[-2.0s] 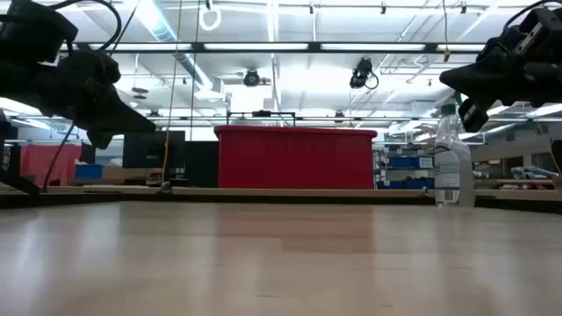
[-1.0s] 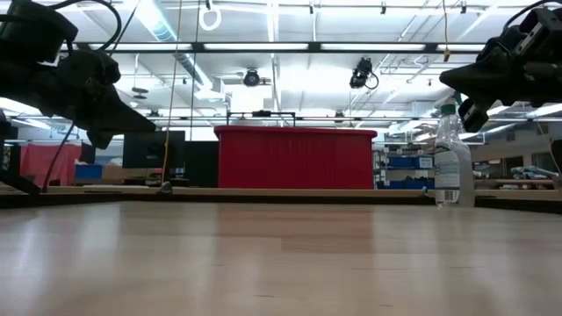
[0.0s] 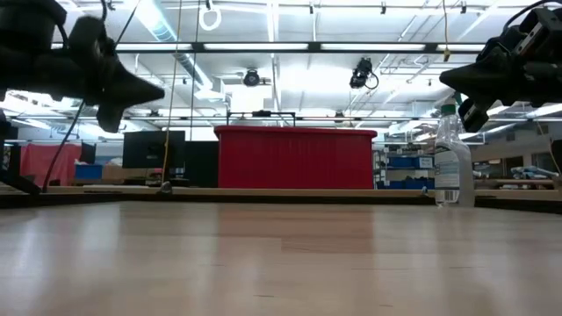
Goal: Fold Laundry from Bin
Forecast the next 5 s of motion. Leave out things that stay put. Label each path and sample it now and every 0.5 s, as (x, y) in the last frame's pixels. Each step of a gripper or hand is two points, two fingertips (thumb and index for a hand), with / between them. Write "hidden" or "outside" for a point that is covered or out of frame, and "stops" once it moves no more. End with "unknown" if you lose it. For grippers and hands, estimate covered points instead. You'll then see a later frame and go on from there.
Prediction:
robot's left gripper: (165, 93)/(165, 91) (166, 61)/(166, 59) (200, 55)/(200, 53) (236, 31)/(237, 30) (260, 65)/(260, 64) (259, 101)/(262, 101) (256, 117)/(265, 126) (251, 121)/(254, 128) (246, 128)/(247, 131) (249, 125)/(250, 129) (241, 123)/(242, 126)
robot's right gripper: (439, 79)/(438, 82) (430, 80)/(429, 82) (430, 56)/(430, 59) (357, 28)/(357, 30) (328, 43)/(328, 45) (329, 68)/(330, 70) (330, 76)/(331, 78) (326, 73)/(328, 75) (326, 71)/(327, 73) (326, 72)/(328, 74) (334, 77)/(336, 78)

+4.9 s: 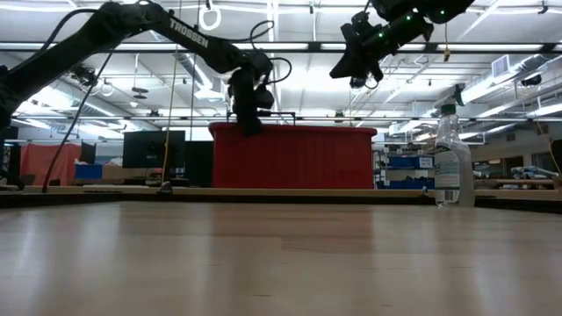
robot's left gripper: (244, 124)/(245, 127) (234, 121)/(235, 124) (235, 122)/(236, 125) (234, 122)/(236, 125) (234, 123)/(235, 126) (231, 123)/(231, 126) (231, 121)/(234, 127) (239, 108)/(247, 112) (238, 117)/(249, 116) (233, 123)/(243, 122) (234, 119)/(244, 118)
robot's right gripper: (330, 76)/(332, 78) (346, 106)/(350, 103) (355, 132)/(360, 120) (353, 135)/(355, 127) (355, 132)/(356, 127) (353, 127)/(355, 122) (349, 127)/(353, 119) (335, 110)/(347, 104) (327, 96)/(341, 98) (339, 118)/(351, 119) (340, 111)/(350, 113)

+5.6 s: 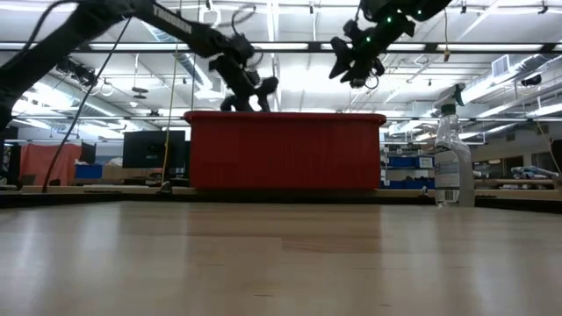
white shirt: hidden hidden hidden hidden (286, 107) (283, 98) (278, 86) (276, 85) (275, 79) (284, 64) (300, 51)
human hand: outside (145, 37)/(158, 81) (145, 7)/(187, 40) outside outside outside outside outside outside outside outside
robot's left gripper: (260, 119)/(271, 115) (270, 149)/(280, 145) (274, 147)/(275, 147) (276, 59)/(276, 59) (274, 8)/(274, 8) outside outside outside outside outside outside
robot's right gripper: (329, 78)/(340, 82) (315, 71)/(326, 77) (313, 69)/(323, 76) (317, 51)/(327, 57) (317, 49)/(325, 55) (312, 33)/(319, 40) (325, 11)/(328, 21) (302, 87)/(311, 80) (310, 71)/(311, 70) (334, 7)/(334, 7) outside

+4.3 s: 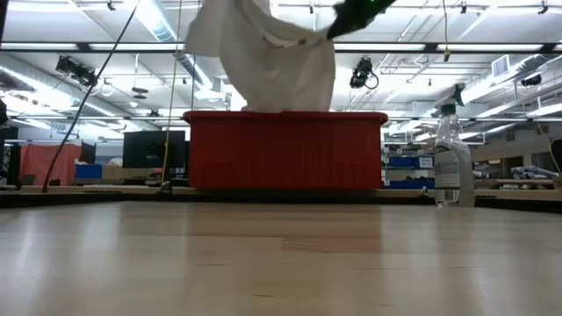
white shirt: (278, 72) (294, 52) (310, 61) (332, 85) (371, 76) (378, 66) (345, 86) (323, 109) (312, 129) (305, 134) (316, 79)
robot's right gripper: (326, 38)/(326, 38) outside outside outside outside outside outside outside outside outside outside

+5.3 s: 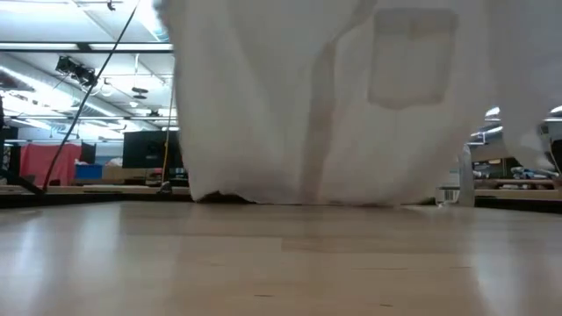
white shirt: (338, 83) (312, 112) (290, 145) (284, 183) (281, 197) (281, 197) (281, 197) (281, 197) (276, 190) (268, 182) (268, 189)
robot's right gripper: outside outside outside outside outside outside/(447, 20) outside/(428, 17) outside/(422, 9) outside outside outside

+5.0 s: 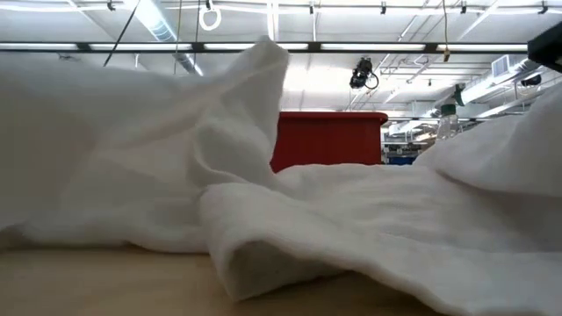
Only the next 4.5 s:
white shirt: (268, 189) (273, 198) (277, 199) (281, 204) (281, 226) (281, 237) (281, 237) (281, 237) (281, 237) (296, 225)
robot's left gripper: outside outside outside outside outside (33, 20)/outside (163, 132)/(161, 127) (190, 102)/(191, 93) (186, 100)/(189, 93) (192, 104)/(193, 98)
robot's right gripper: outside outside outside outside outside outside (395, 121)/(398, 127) (344, 165)/(354, 168) (352, 191)/(353, 191) (395, 109)/(395, 109)

